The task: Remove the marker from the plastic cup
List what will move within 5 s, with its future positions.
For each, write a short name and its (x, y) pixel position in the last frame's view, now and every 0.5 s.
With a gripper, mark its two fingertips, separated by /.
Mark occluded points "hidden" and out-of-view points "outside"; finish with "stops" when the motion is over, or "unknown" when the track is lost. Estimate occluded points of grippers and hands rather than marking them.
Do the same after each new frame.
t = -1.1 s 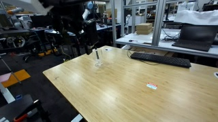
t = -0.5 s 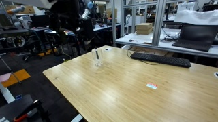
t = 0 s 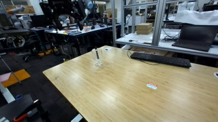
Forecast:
black robot gripper: (60, 29)/(81, 30) (61, 29)/(82, 29) (65, 34)/(84, 32) (80, 35)/(95, 32) (88, 41)/(101, 38) (92, 46)/(104, 43) (94, 47)/(105, 45) (95, 49)/(105, 47) (94, 50)/(103, 48) (95, 50)/(101, 49) (96, 50)/(100, 50)

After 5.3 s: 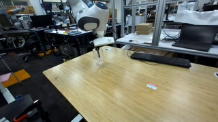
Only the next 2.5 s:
black and white marker: (99, 55) (99, 45) (101, 45) (103, 53) (104, 65) (105, 70)
black robot gripper: (97, 50)/(99, 50) (96, 41)/(99, 41) (99, 41)/(101, 40) (101, 48)/(104, 48) (102, 59)/(107, 59) (102, 64)/(108, 64)

